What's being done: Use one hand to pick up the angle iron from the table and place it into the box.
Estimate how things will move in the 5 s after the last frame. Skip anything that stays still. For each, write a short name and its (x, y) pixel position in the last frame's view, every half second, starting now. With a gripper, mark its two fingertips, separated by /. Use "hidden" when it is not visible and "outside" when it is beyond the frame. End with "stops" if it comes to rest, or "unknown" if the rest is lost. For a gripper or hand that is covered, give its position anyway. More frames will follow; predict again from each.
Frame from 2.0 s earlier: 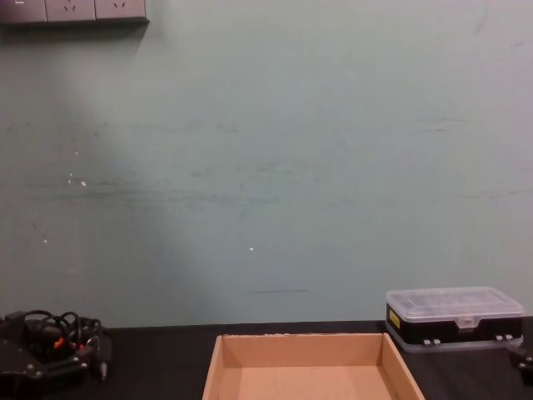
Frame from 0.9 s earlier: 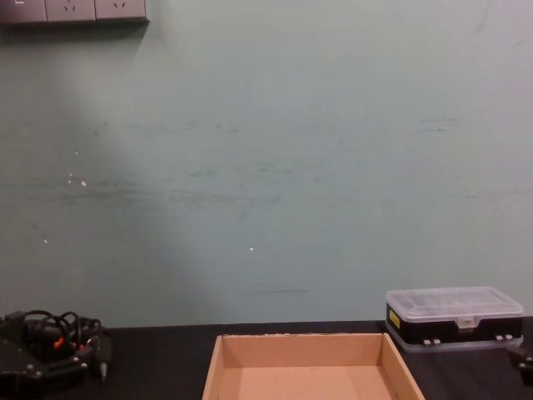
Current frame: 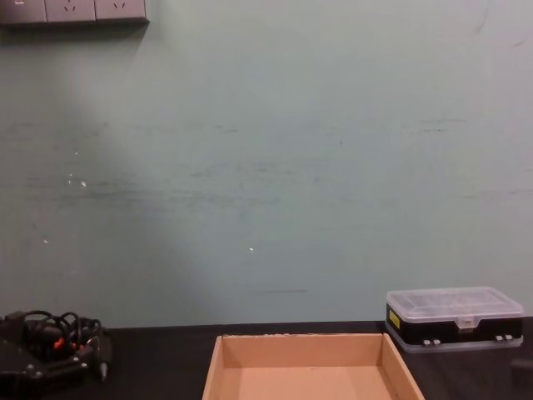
silver angle iron bracket: hidden hidden hidden hidden hidden hidden (373, 300) (324, 284) (310, 333) (315, 362) (321, 390)
robot's right gripper: outside/(517, 372) outside outside outside outside outside (368, 290)/(386, 275) (308, 259)/(331, 249) (288, 330)/(311, 319) (292, 361)/(316, 349) (287, 362)/(321, 344)

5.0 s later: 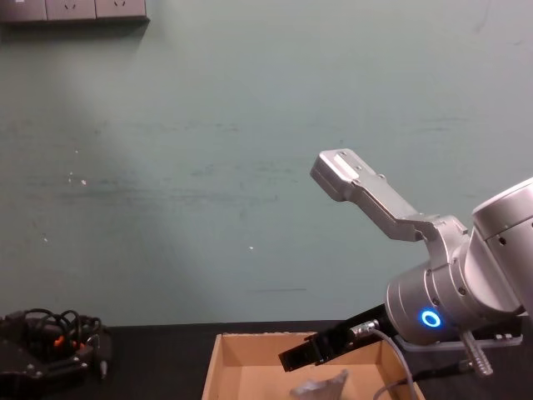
robot's right gripper: (287, 362)/(321, 344) (278, 366)/(330, 339) (283, 322)/(333, 302) (320, 298)/(359, 273) outside outside outside outside outside outside outside

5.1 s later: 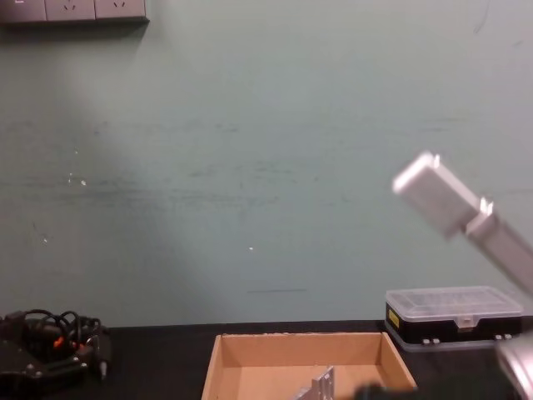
silver angle iron bracket: hidden hidden hidden (350, 328) (341, 344) (333, 360) (330, 366) stops
robot's right gripper: outside (266, 295)/(285, 282) (318, 296)/(341, 286) (324, 326)/(346, 317) (329, 348)/(352, 338) (322, 350)/(355, 336) (314, 353)/(364, 333) (286, 314)/(336, 295) (222, 330)/(265, 300) outside/(229, 398) outside

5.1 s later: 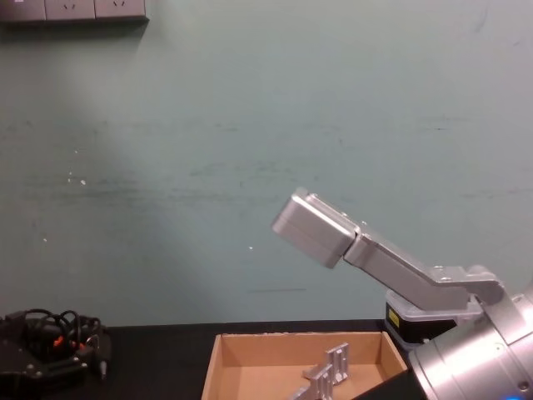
silver angle iron bracket: hidden hidden hidden hidden hidden hidden hidden (220, 335) (265, 317) (274, 326) (284, 336)
robot's right gripper: outside outside outside outside outside outside outside (233, 315)/(237, 312) (275, 296)/(279, 293) (306, 302)/(311, 299) (308, 318)/(312, 315)

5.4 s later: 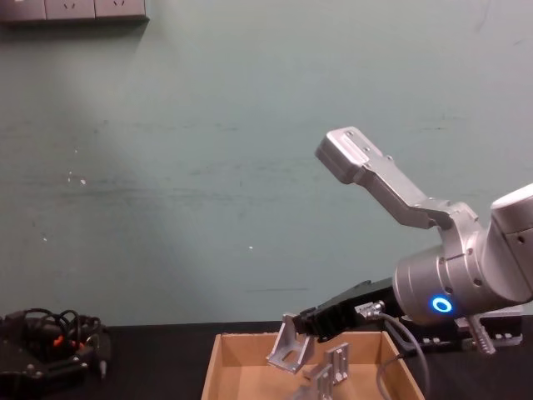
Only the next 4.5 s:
silver angle iron bracket: (291, 344) (284, 352) (281, 378) (271, 384) stops
robot's right gripper: (300, 325)/(304, 321) (292, 326)/(296, 323) (284, 330)/(299, 319) (272, 338)/(309, 312) (263, 301)/(311, 275) (365, 263)/(418, 253) (462, 305)/(524, 295) (469, 324)/(531, 312) stops

